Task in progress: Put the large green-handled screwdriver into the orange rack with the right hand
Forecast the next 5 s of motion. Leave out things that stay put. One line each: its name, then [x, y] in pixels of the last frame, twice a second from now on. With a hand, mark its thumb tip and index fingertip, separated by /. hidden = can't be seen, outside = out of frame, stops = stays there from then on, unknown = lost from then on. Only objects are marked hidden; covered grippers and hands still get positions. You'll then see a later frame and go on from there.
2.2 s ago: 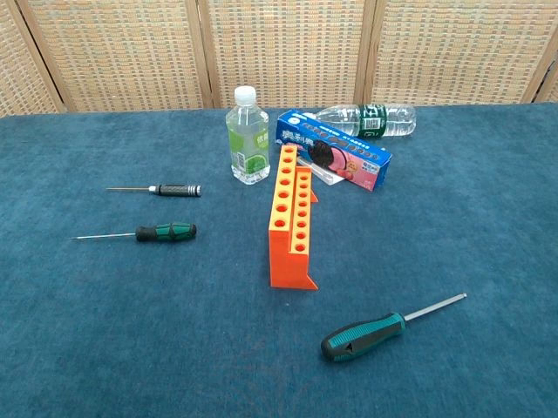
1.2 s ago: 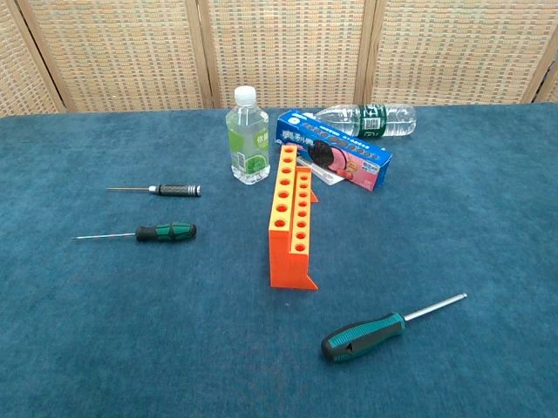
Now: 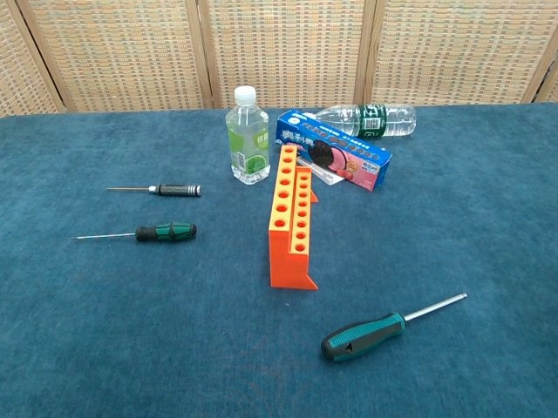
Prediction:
large green and black screwdriver: [384, 328] [384, 328] [384, 328] [384, 328] [384, 328] [384, 330] [386, 332] [389, 327] [391, 278] [395, 179] [400, 111]
right robot hand: outside [473, 303]/[415, 226] [381, 319]/[337, 254] [367, 353]/[330, 297] [365, 368]/[330, 317] [362, 371]/[335, 328] [361, 370]/[340, 334] [362, 360]/[345, 325] [373, 299]/[360, 265] [398, 185]/[391, 149] [411, 111]/[403, 71]

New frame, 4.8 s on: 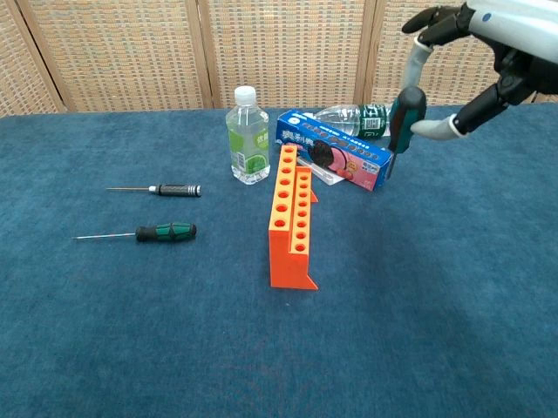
large green and black screwdriver: [404, 125] [395, 92] [371, 78] [363, 64] [360, 57] [346, 64] [333, 68] [310, 70] [286, 75] [284, 89] [282, 106]
right robot hand: [414, 127]/[408, 89] [406, 87]/[396, 45] [394, 62]/[379, 25] [381, 39]/[369, 3] [375, 31]/[364, 0] [358, 37]/[347, 0] [343, 40]/[331, 2] [318, 42]/[306, 3] [294, 50]/[281, 12] [291, 64]/[280, 26] [289, 84]/[276, 47]

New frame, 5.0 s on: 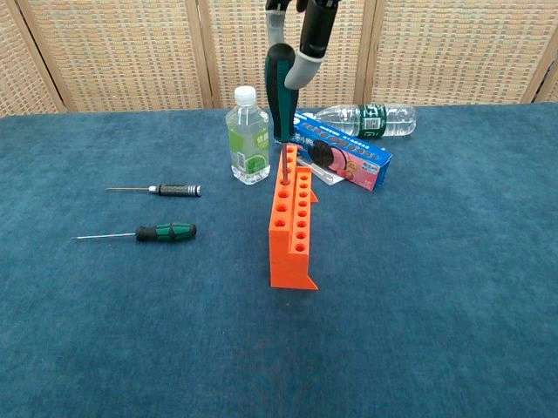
large green and black screwdriver: [282, 106] [274, 124] [270, 143] [270, 155] [274, 168] [279, 172] stops
right robot hand: [289, 84]/[276, 47] [275, 104]/[265, 69] [268, 124]/[258, 93] [266, 132]/[255, 107] [267, 126]/[252, 100] [276, 124]/[256, 88] [284, 135]/[258, 81] [284, 168]/[257, 101] [244, 171]/[223, 99] [237, 163]/[218, 93] [231, 152]/[213, 82]

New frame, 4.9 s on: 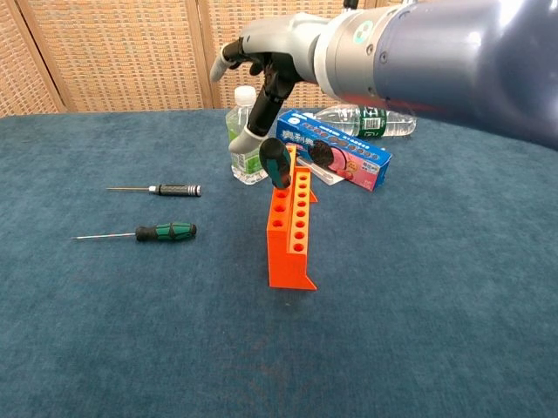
large green and black screwdriver: [279, 172] [279, 172] [279, 172] [286, 168] [282, 167] [282, 165] [280, 162] [280, 158] stops
right robot hand: [232, 148]/[214, 79] [229, 167]/[210, 95] [248, 172]/[231, 104] [263, 166]/[244, 101] [254, 163]/[237, 98] [257, 166]/[238, 103] [243, 160]/[224, 97] [233, 155]/[215, 94] [240, 151]/[222, 89] [296, 123]/[276, 57] [451, 117]/[423, 38]

